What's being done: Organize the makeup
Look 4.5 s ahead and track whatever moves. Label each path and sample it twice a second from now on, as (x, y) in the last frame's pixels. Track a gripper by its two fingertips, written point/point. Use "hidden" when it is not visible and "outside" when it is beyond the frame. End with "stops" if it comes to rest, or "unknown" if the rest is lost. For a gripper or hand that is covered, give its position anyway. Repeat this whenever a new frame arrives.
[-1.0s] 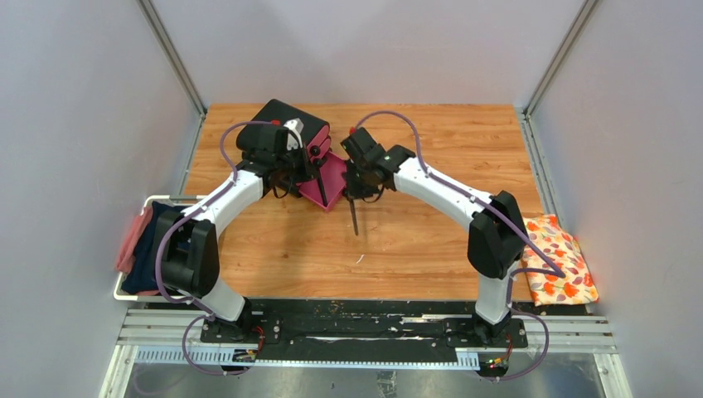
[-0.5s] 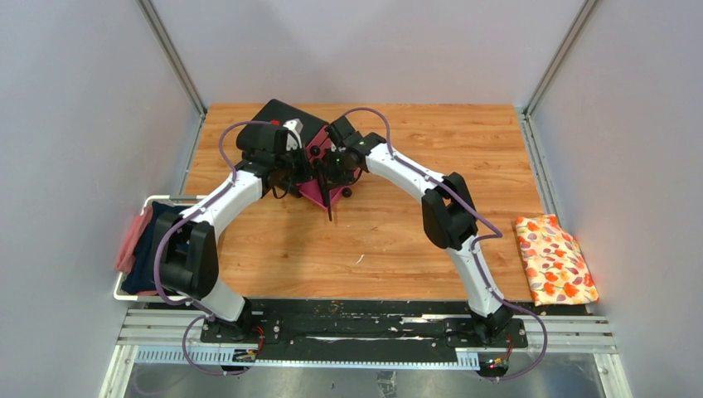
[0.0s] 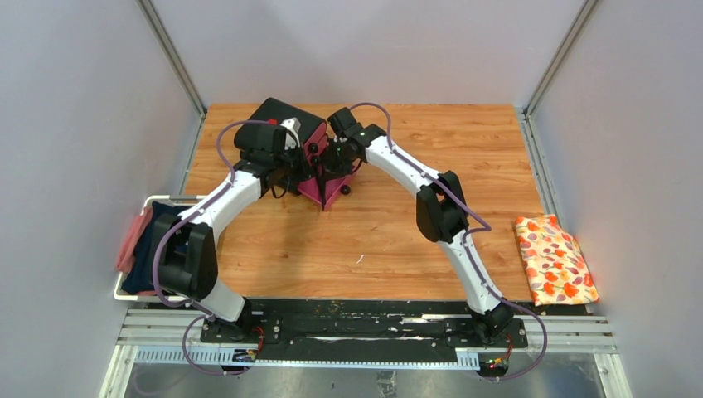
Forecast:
black makeup brush: (323, 188) (323, 184) (324, 182) (326, 180) (326, 180) (325, 180) (321, 178) (308, 171) hidden hidden
pink drawer with black knob: (325, 180) (325, 180) (325, 180) (325, 180) (325, 180) (325, 180) (322, 179) (306, 171) (297, 166) (297, 166)
robot's left gripper: (315, 173)/(315, 173) (315, 172)/(315, 172) (315, 172)/(315, 172) (313, 171)/(313, 171) (289, 139)/(289, 139) (280, 128)/(280, 128) (280, 127)/(280, 127) (280, 126)/(280, 126) (282, 126)/(282, 126) (276, 135)/(276, 135)
robot's right gripper: (324, 179)/(324, 179) (326, 178)/(326, 178) (325, 173)/(325, 173) (318, 165)/(331, 171) (336, 159)/(337, 160) (358, 186)/(358, 186) (345, 186)/(345, 186) (321, 169)/(321, 169) (311, 169)/(311, 169) (326, 172)/(328, 172)

